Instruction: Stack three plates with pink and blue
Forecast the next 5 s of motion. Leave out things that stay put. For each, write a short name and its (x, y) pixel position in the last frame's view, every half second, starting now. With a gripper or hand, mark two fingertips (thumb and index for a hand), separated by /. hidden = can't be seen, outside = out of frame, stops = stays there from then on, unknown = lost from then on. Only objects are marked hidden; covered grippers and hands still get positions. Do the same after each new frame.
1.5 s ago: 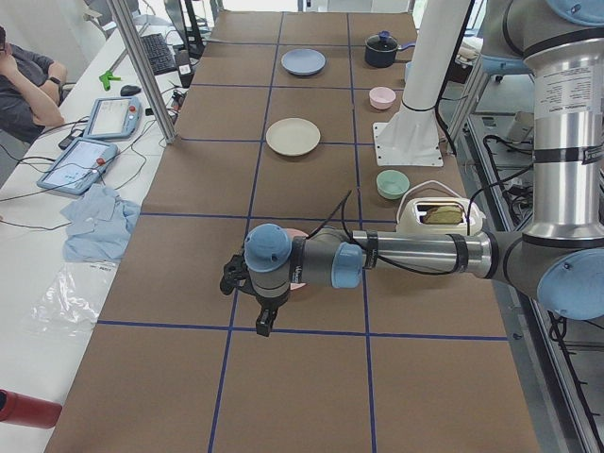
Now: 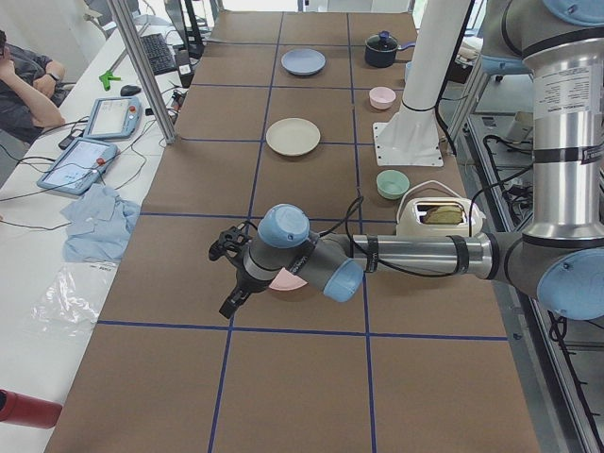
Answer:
pink plate: (283, 259) (283, 259) (283, 259) (283, 259) (283, 259) (283, 259) (285, 257) (290, 249) (292, 229) (288, 182) (286, 141)
hand on the left: (2, 59)/(7, 46) (2, 57)/(8, 45) (3, 55)/(9, 44) (3, 54)/(10, 43) (12, 55)/(20, 43) (14, 56)/(22, 45) (12, 57)/(20, 48) stops
robot's left gripper: (228, 312)/(250, 287) (226, 288)/(252, 265) (207, 263)/(233, 240) (246, 275)/(262, 249) (263, 287)/(274, 261) (271, 293)/(278, 272) (277, 291)/(281, 280) (279, 280)/(279, 278) (281, 254)/(282, 253) (272, 205)/(272, 204) (280, 158)/(280, 157)
robot's right gripper: (307, 8)/(308, 1) (301, 3)/outside outside stops

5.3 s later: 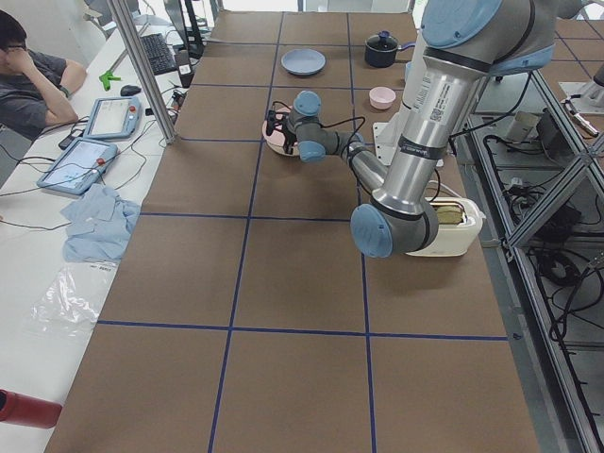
blue plate: (303, 61) (303, 61) (303, 61) (303, 61) (303, 61) (303, 61) (303, 61) (303, 61) (301, 62) (292, 67) (283, 72)
robot's left gripper: (285, 148)/(285, 147) (285, 149)/(285, 148) (286, 152)/(287, 145) (282, 157)/(289, 139) (260, 167)/(276, 152) (237, 192)/(259, 180) stops
robot's right gripper: (298, 0)/outside (298, 0)/outside (298, 0)/outside (297, 2)/outside (303, 18)/(303, 11) (312, 34)/(313, 26) (308, 49)/(309, 43) (308, 54)/(308, 50) (307, 54)/(307, 54) (299, 56)/(300, 55) (285, 62)/(285, 62)

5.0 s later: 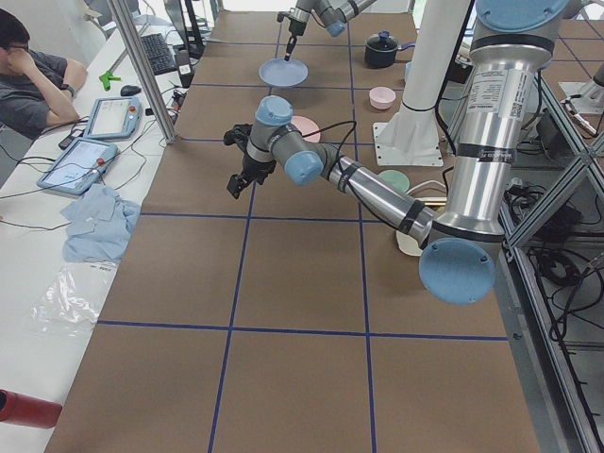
blue plate: (283, 72) (286, 94) (290, 114) (293, 126) (293, 132) stops
robot's left gripper: (236, 197)/(258, 184) (236, 197)/(258, 184) (236, 197)/(258, 185) (236, 199)/(258, 186) (236, 200)/(259, 187) (239, 219)/(261, 205) (232, 263)/(252, 243) (232, 309)/(252, 283) (239, 326)/(255, 296) (248, 332)/(262, 299) (258, 330)/(269, 297)
robot's right gripper: (285, 62)/(286, 62) (286, 78)/(286, 78) (293, 102)/(293, 102) (295, 110)/(296, 109) (287, 108)/(293, 102) (272, 82)/(277, 72) (272, 46)/(272, 35) (293, 13)/(290, 5) (309, 7)/outside stops

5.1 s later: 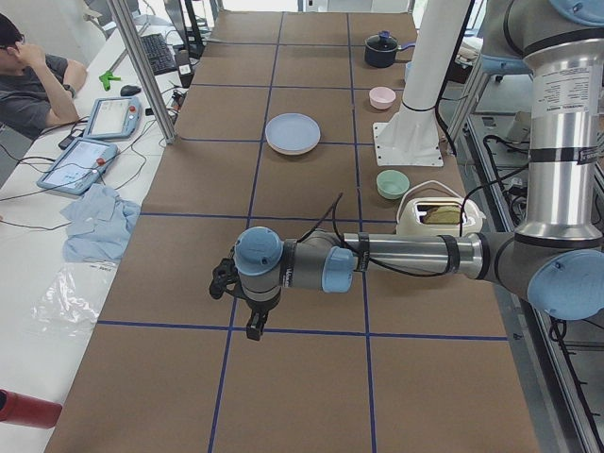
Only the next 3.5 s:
hand on the left: (16, 59)/(9, 47) (15, 57)/(7, 44) (14, 55)/(5, 41) (13, 53)/(3, 38) (9, 56)/(2, 41) (4, 59)/(1, 44) (4, 63)/(1, 48) (6, 68)/(0, 53)

